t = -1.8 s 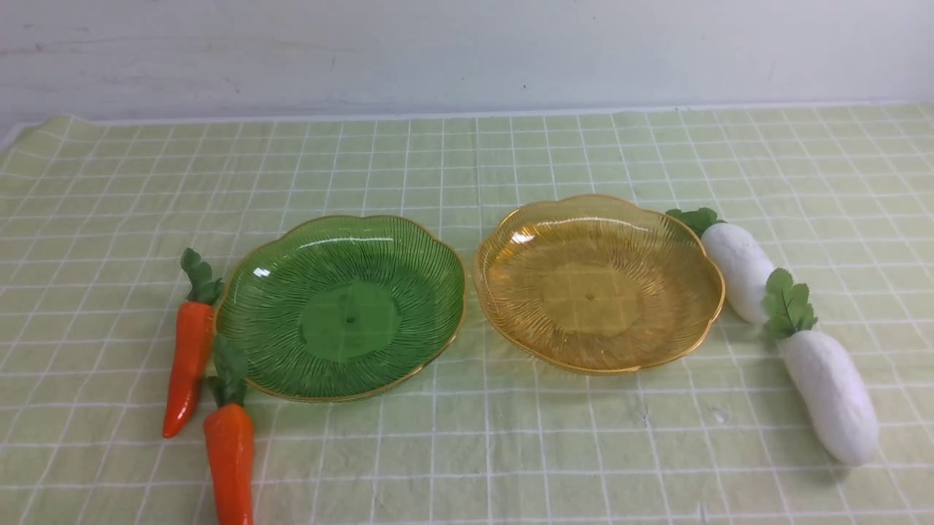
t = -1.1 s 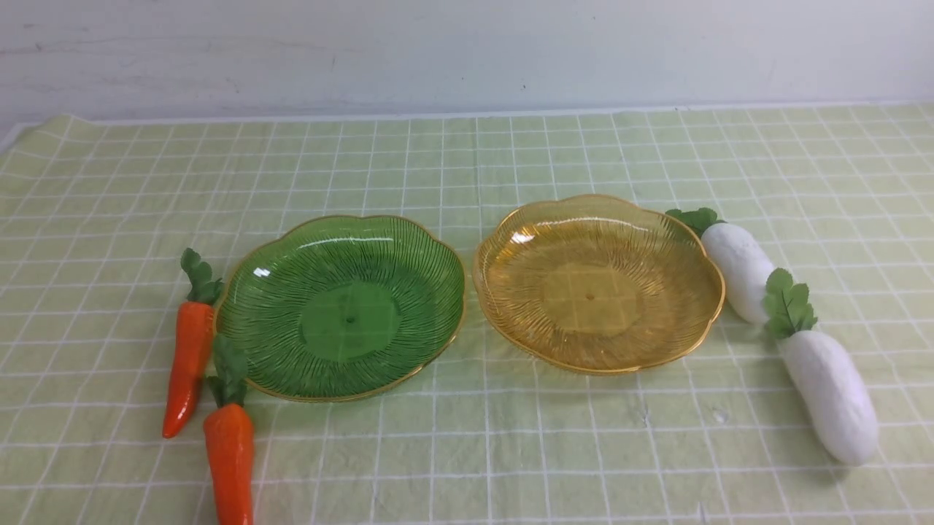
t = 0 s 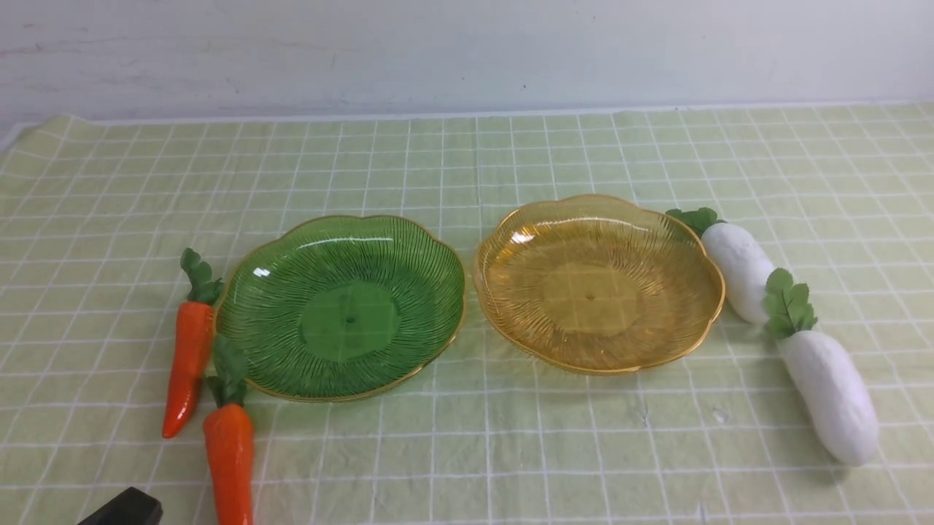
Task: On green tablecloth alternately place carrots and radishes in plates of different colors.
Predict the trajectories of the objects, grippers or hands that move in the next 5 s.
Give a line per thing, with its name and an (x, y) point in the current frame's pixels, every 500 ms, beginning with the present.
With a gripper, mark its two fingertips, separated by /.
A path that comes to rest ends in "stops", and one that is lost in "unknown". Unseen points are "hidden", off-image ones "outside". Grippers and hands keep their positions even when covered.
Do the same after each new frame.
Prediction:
white radish: (826, 379) (826, 379) (826, 379) (826, 379) (835, 359) (826, 316) (680, 258) (602, 287) (590, 303) stops
robot's left gripper: (138, 503)/(138, 503) (109, 412)/(109, 412) outside outside outside outside outside outside outside outside outside
robot's right gripper: outside outside (915, 401)/(916, 401) (848, 376)/(891, 372) (807, 402)/(871, 398) (827, 345)/(884, 344) (619, 263)/(661, 254) (594, 299)/(652, 286) (707, 204)/(772, 213) (729, 256)/(783, 266) (750, 243)/(793, 248)

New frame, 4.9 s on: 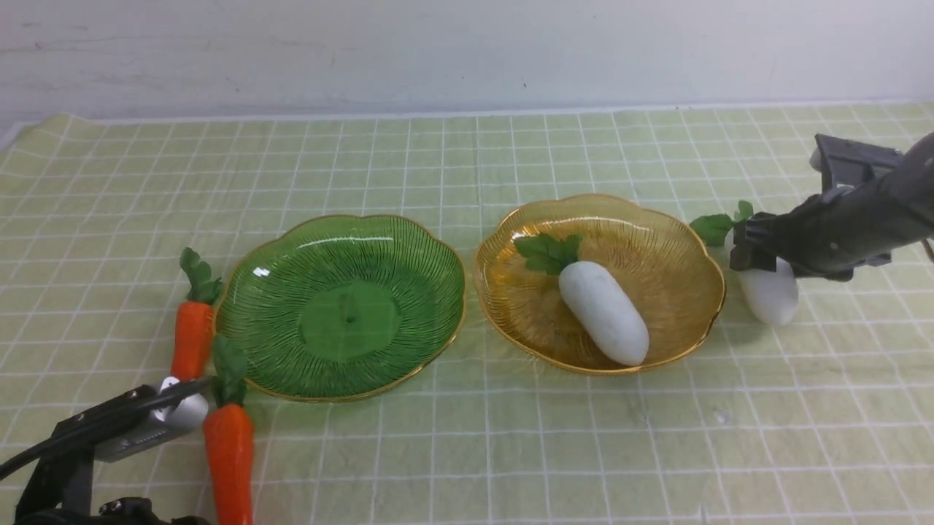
white radish: (594, 302) (593, 302) (588, 302) (580, 303) (572, 303) stops
white radish: (756, 270) (690, 247) (659, 246) (651, 261) (642, 276) (622, 281) (626, 280) stops
orange carrot: (229, 446) (229, 446) (229, 446) (229, 446) (229, 446) (229, 446) (229, 446) (229, 446) (229, 446) (214, 422) (248, 344)
robot's left gripper: outside outside outside outside outside outside (222, 522)/(243, 515) (108, 509)/(153, 492) (209, 488)/(261, 465) (204, 492)/(231, 484) (232, 330)/(259, 325)
robot's right gripper: (738, 262)/(780, 267) (713, 198)/(757, 206) (610, 245)/(656, 240) (587, 188)/(636, 185) (717, 88)/(737, 86) (880, 207)/(894, 204) outside outside stops

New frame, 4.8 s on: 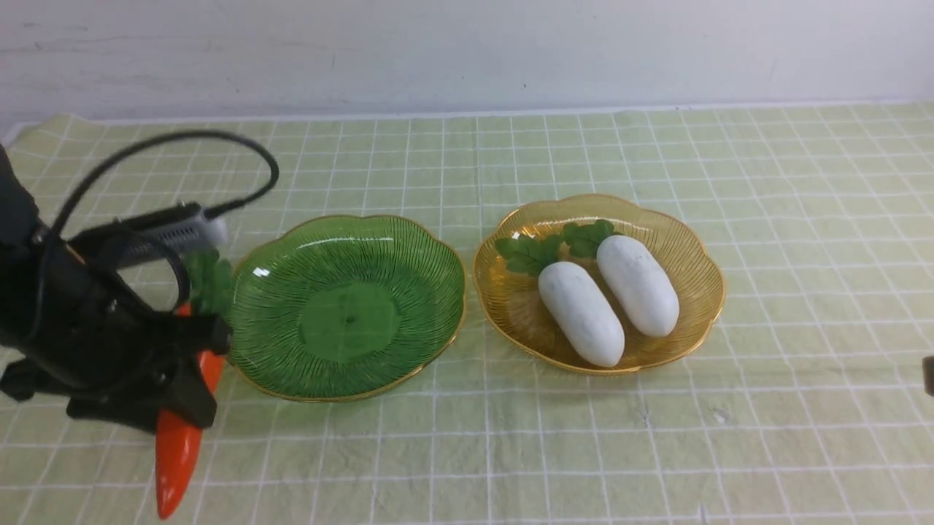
orange carrot: (191, 385) (334, 281) (360, 302) stops
orange carrot: (191, 344) (191, 344) (191, 344) (191, 344) (191, 344) (189, 344) (187, 344) (159, 334) (200, 293) (282, 288) (314, 302)
robot's left gripper: (175, 426)/(204, 419) (325, 310)/(348, 307) (309, 255)/(366, 250) (148, 295)/(151, 295) (183, 403)/(194, 403) (157, 426)/(209, 425) (125, 387)/(179, 389) (140, 412)/(163, 414) (89, 363)/(116, 364) (288, 327)/(314, 326) (296, 319)/(311, 318)

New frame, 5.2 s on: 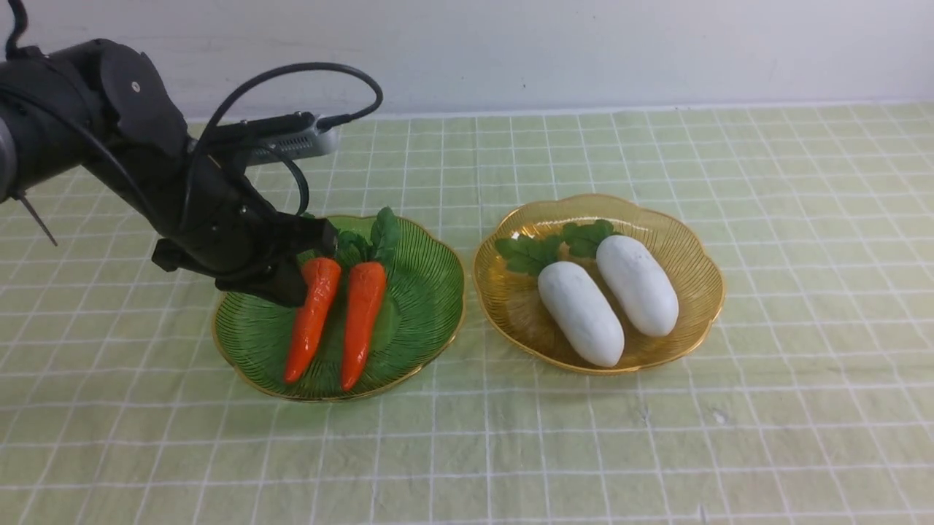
robot's left gripper: (299, 299)/(301, 298) (304, 300)/(304, 300) (305, 305)/(305, 305) (314, 317)/(314, 317) (310, 284)/(310, 284) (177, 221)/(177, 221) outside outside (28, 473)/(28, 473) outside outside

